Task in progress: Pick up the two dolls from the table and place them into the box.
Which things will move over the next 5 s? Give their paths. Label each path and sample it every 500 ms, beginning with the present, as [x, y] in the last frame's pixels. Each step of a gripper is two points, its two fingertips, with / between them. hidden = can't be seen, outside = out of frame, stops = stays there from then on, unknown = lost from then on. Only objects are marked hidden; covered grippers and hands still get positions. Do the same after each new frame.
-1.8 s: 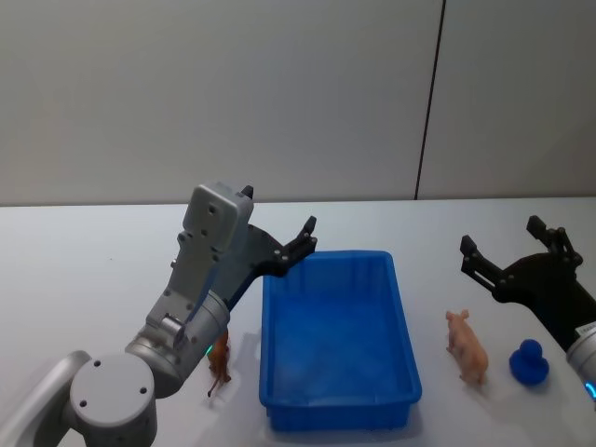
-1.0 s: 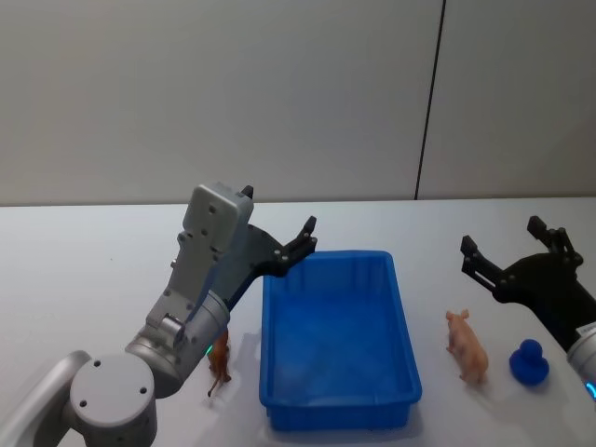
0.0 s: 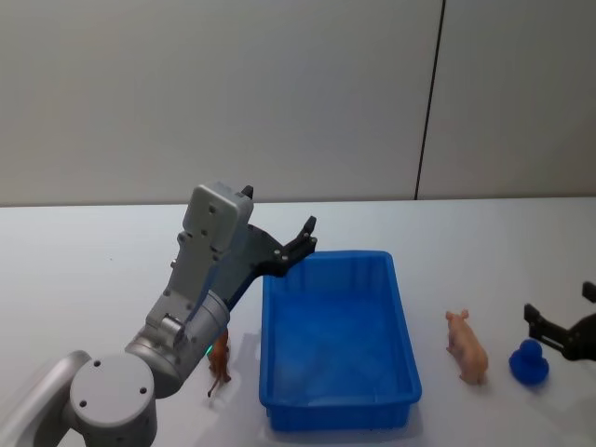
blue rubber duck: [529, 363] [529, 363] [529, 363] [529, 363] [528, 361] [530, 341] [514, 302] [473, 307] [424, 346] [375, 385] [332, 388]
robot's right gripper: [526, 311]/[582, 289] [530, 338]/[582, 315] [519, 356]/[567, 333] [507, 369]/[553, 347] [509, 372]/[537, 358] [516, 357]/[537, 347] [508, 310]/[524, 301] [457, 290]/[468, 282] [405, 310]/[412, 303] [367, 336]/[390, 309] [368, 343]/[405, 302]

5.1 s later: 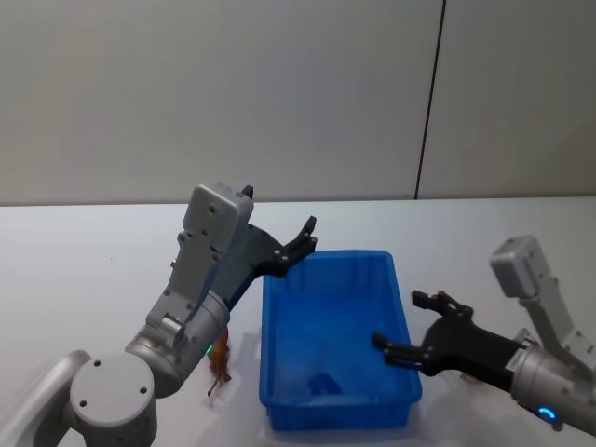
pink toy pig: [468, 347] [468, 347] [468, 347] [468, 345] [470, 338] [471, 323] [454, 294] [408, 289] [360, 345] [350, 357] [350, 357]
robot's right gripper: [376, 341]/[414, 302] [426, 344]/[468, 312] [454, 363]/[498, 336] [452, 384]/[492, 360] [461, 374]/[483, 362] [468, 353]/[485, 345] [457, 326]/[473, 315] [410, 313]/[426, 299] [364, 326]/[390, 299] [369, 325]/[408, 289] [405, 324]/[444, 290]

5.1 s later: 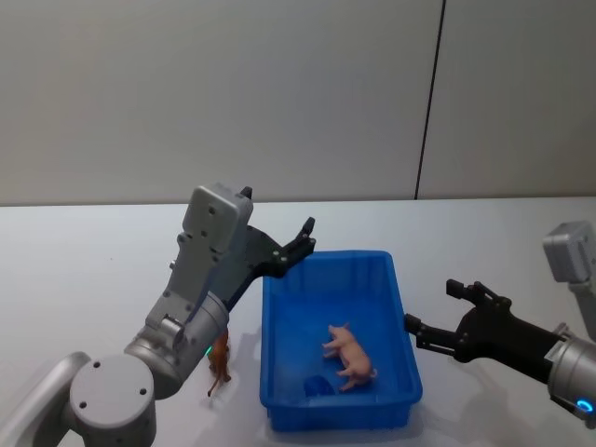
brown toy lion: [216, 341] [216, 341] [216, 341] [216, 341] [216, 341] [216, 341] [218, 336] [222, 322] [228, 281] [264, 242] [332, 280]
robot's left gripper: [249, 189]/[308, 219] [216, 209]/[277, 235] [175, 266]/[237, 285] [167, 312]/[227, 331] [175, 331]/[231, 351] [178, 337]/[233, 357] [195, 336]/[231, 349] [208, 333]/[225, 339] [209, 291]/[226, 298] [245, 243]/[263, 252] [280, 241]/[310, 258]
robot's right gripper: [408, 324]/[448, 290] [418, 324]/[458, 290] stops

